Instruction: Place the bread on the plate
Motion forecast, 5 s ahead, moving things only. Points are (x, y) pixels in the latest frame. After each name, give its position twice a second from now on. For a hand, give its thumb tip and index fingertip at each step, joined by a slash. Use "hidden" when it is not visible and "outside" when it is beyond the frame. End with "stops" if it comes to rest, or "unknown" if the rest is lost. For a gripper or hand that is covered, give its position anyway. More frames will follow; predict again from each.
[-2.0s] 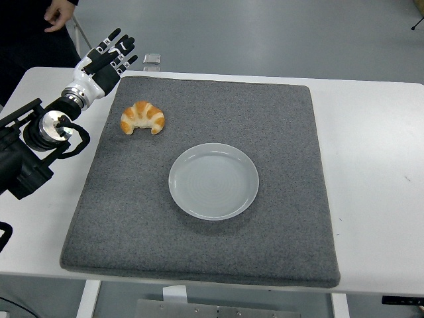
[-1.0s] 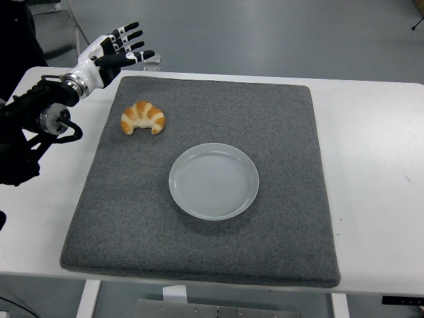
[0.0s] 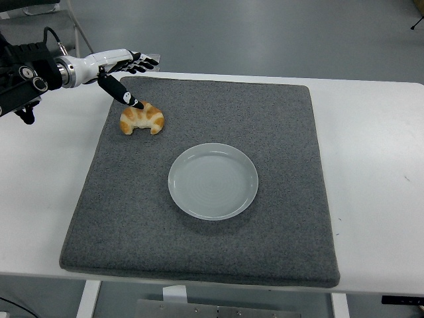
croissant: (142, 117) (142, 117) (142, 117) (142, 117) (142, 117) (143, 117) (144, 115) (147, 107) (152, 70) (169, 32) (207, 53)
black and white robot hand: (143, 107)/(158, 64) (145, 121)/(163, 79) (147, 129)/(163, 87) (147, 131)/(163, 90) (148, 132)/(165, 94) (152, 129)/(167, 102) (154, 125)/(166, 108) (157, 116)/(168, 102) (163, 80)/(176, 65) (180, 44)/(196, 29) (216, 68)/(237, 55)

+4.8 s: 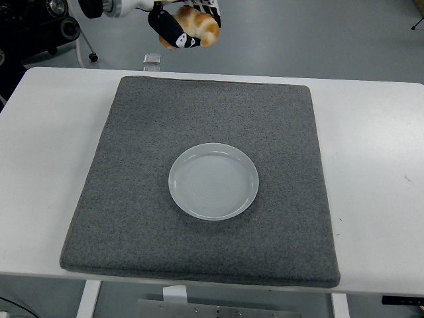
croissant: (190, 27) (233, 96) (237, 143) (227, 171) (216, 178) (211, 178) stops
black and white robot hand: (200, 42)/(220, 26) (241, 110)/(265, 101) (242, 156)/(265, 151) (230, 183)/(252, 180) (218, 191)/(239, 188) (212, 191)/(247, 179) (216, 177)/(265, 149) (223, 93)/(252, 40) (190, 39)/(189, 5) (159, 14)/(140, 1) (148, 18)/(130, 9)

